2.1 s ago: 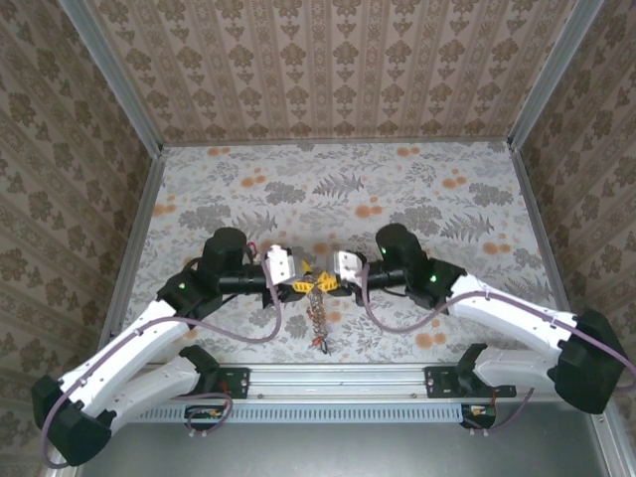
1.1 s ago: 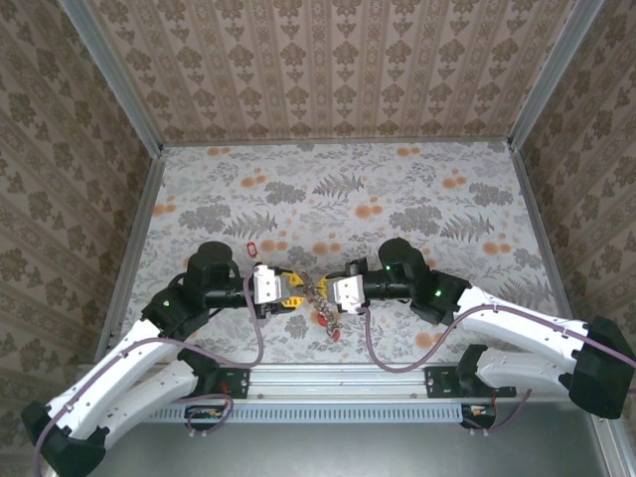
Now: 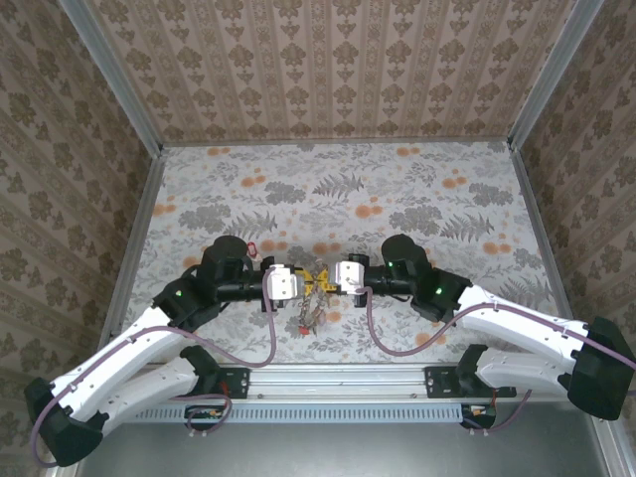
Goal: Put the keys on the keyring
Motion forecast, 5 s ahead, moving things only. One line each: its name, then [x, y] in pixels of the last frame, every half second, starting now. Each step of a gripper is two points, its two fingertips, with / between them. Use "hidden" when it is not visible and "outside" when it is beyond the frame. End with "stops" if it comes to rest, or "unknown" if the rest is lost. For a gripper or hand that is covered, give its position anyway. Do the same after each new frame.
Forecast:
robot's left gripper: [312, 281]/[312, 286] [311, 280]/[311, 280] [310, 289]/[310, 289] [311, 287]/[311, 287] [312, 289]/[312, 289] [313, 289]/[313, 289] [311, 286]/[311, 286] [311, 285]/[311, 285] [310, 276]/[311, 285] [312, 268]/[314, 278] [311, 266]/[313, 276]
robot's right gripper: [318, 281]/[318, 280] [318, 278]/[318, 277] [325, 284]/[325, 268] [321, 292]/[321, 281] [319, 288]/[319, 281] [319, 290]/[319, 283] [319, 290]/[319, 285] [317, 286]/[317, 285] [322, 273]/[322, 272] [319, 274]/[319, 273] [319, 278]/[320, 277]

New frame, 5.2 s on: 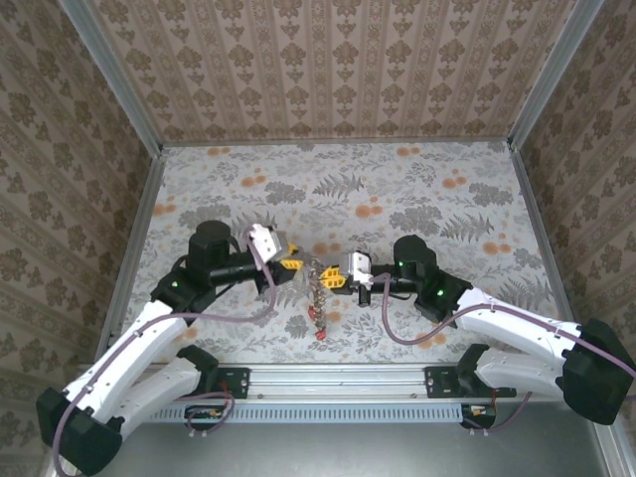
robot's left gripper: [298, 252]/[302, 263] [229, 237]/[240, 233] [297, 243]/[301, 252] [321, 271]/[321, 279] [318, 270]/[319, 275] [323, 249]/[325, 257] [304, 250]/[307, 260] [311, 267]/[312, 280] [320, 268]/[320, 277] [317, 278]/[317, 278] [317, 282]/[317, 282]
robot's right gripper: [320, 281]/[321, 280] [326, 279]/[326, 278] [331, 273]/[331, 272] [328, 274]/[328, 273] [327, 276]/[328, 275] [323, 281]/[323, 280] [324, 278]/[324, 277] [323, 274]/[323, 273] [321, 275]/[321, 274] [323, 278]/[324, 268] [323, 285]/[323, 274]

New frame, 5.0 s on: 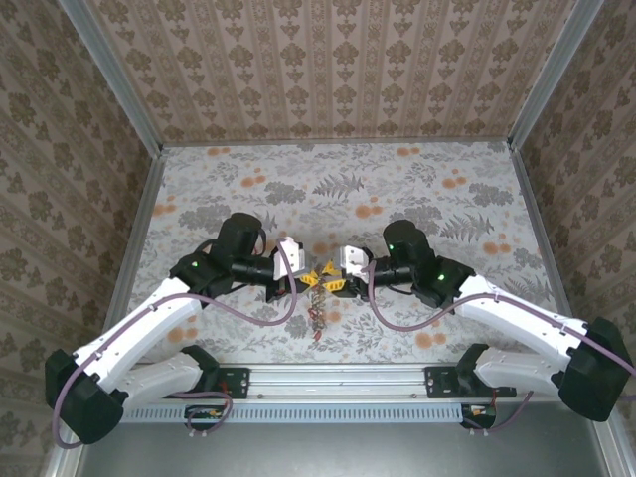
large metal keyring with tagged keys: [317, 300] [320, 296] [321, 292] [318, 284] [314, 279] [312, 283] [309, 288] [308, 293] [307, 299] [309, 296] [296, 290]
robot's left gripper: [317, 281]/[317, 281] [317, 280]/[317, 280] [315, 269]/[316, 277] [311, 264]/[312, 274] [311, 267]/[311, 270] [311, 262]/[312, 271] [311, 264]/[312, 271] [312, 269]/[312, 269] [308, 280]/[308, 280] [305, 283]/[305, 283] [281, 271]/[281, 271]
robot's right gripper: [323, 285]/[323, 274] [322, 284]/[322, 277] [319, 277]/[319, 276] [316, 265]/[316, 264] [314, 266]/[315, 266] [313, 269]/[313, 268] [313, 268]/[313, 267] [313, 270]/[313, 269] [316, 281]/[317, 270] [312, 284]/[313, 273] [302, 244]/[309, 233]

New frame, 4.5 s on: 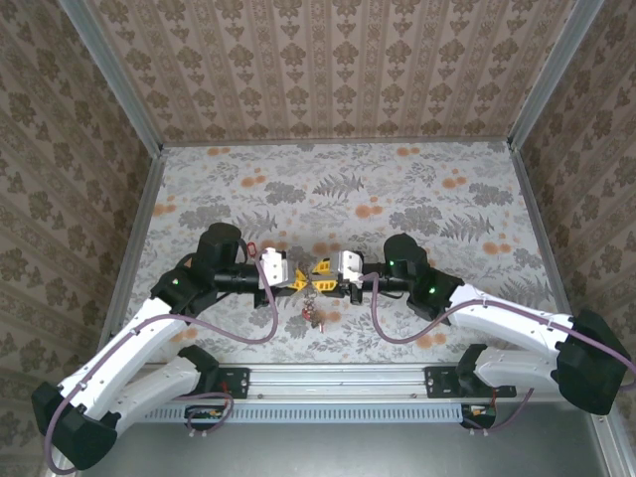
large metal keyring with tagged keys: [309, 296] [296, 290] [253, 269] [211, 248] [212, 241] [239, 250] [258, 264] [267, 272] [274, 276] [280, 280] [294, 295]
key with red tag: [253, 253] [253, 253] hidden hidden hidden [310, 263] [310, 263] [312, 263] [314, 265] [316, 267] [324, 268]
robot's left gripper: [305, 283]/[305, 283] [281, 271]/[281, 271] [220, 234]/[220, 234] [191, 226]/[191, 226] [190, 222]/[190, 222] [226, 229]/[226, 229] [250, 245]/[250, 245] [258, 252]/[258, 252] [260, 254]/[260, 254] [266, 260]/[266, 260] [287, 281]/[287, 281]
robot's right gripper: [312, 284]/[313, 273] [302, 243]/[309, 231] [270, 223]/[279, 218] [246, 257]/[258, 252] [287, 259]/[294, 257] [348, 266]/[357, 266] [319, 256]/[325, 256] [315, 257]/[321, 258] [314, 258]/[319, 258] [317, 262]/[318, 262] [325, 258]/[326, 257]

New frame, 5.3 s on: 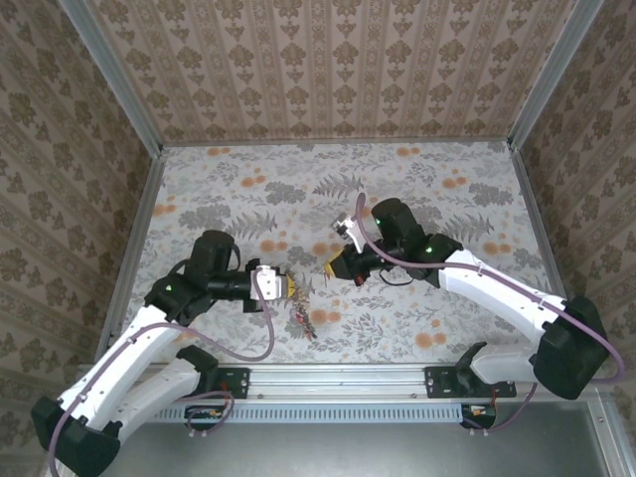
large metal keyring with tagged keys: [300, 305] [308, 303] [315, 315] [314, 310] [317, 312] [320, 313] [319, 313] [320, 311] stops
key with red tag: [327, 274] [325, 296] [324, 292] [321, 293] [319, 295] [318, 297] [319, 297] [322, 297] stops
robot's left gripper: [294, 288]/[294, 288] [302, 291]/[302, 291] [312, 297]/[312, 297] [314, 295]/[314, 295] [314, 295]/[314, 295] [316, 296]/[316, 296] [316, 296]/[316, 296] [316, 292]/[316, 292] stops
robot's right gripper: [325, 268]/[326, 267] [323, 289]/[324, 288] [324, 283]/[324, 282] [322, 288]/[322, 287] [322, 292]/[322, 291] [322, 292]/[321, 291] [322, 294]/[322, 293] [326, 294]/[326, 293] [323, 291]/[323, 290] [331, 282]/[331, 281] [342, 281]/[342, 280]

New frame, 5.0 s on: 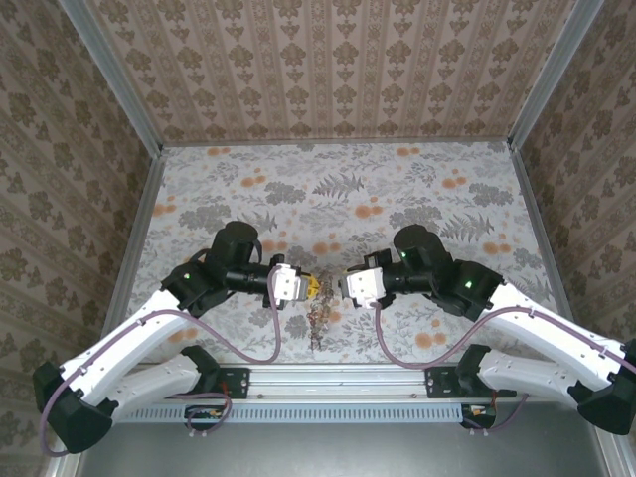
large metal keyring with tagged keys: [320, 307] [326, 310] [325, 310] [324, 311] [325, 311] [327, 309] [328, 303] [329, 297] stops
robot's left gripper: [318, 289]/[318, 289] [322, 295]/[322, 295] [322, 296]/[322, 296] [322, 296]/[322, 296] [322, 296]/[322, 296] [324, 291]/[324, 291] [326, 285]/[326, 285] [327, 279]/[327, 279] stops
robot's right gripper: [342, 281]/[342, 280] [333, 283]/[333, 282] [327, 291]/[327, 290] [328, 295]/[327, 294] [329, 296]/[329, 295] [333, 293]/[332, 292] [337, 297]/[335, 288] [340, 291]/[338, 280] [339, 281]/[338, 271] [334, 282]/[334, 272] [333, 275]/[333, 274]

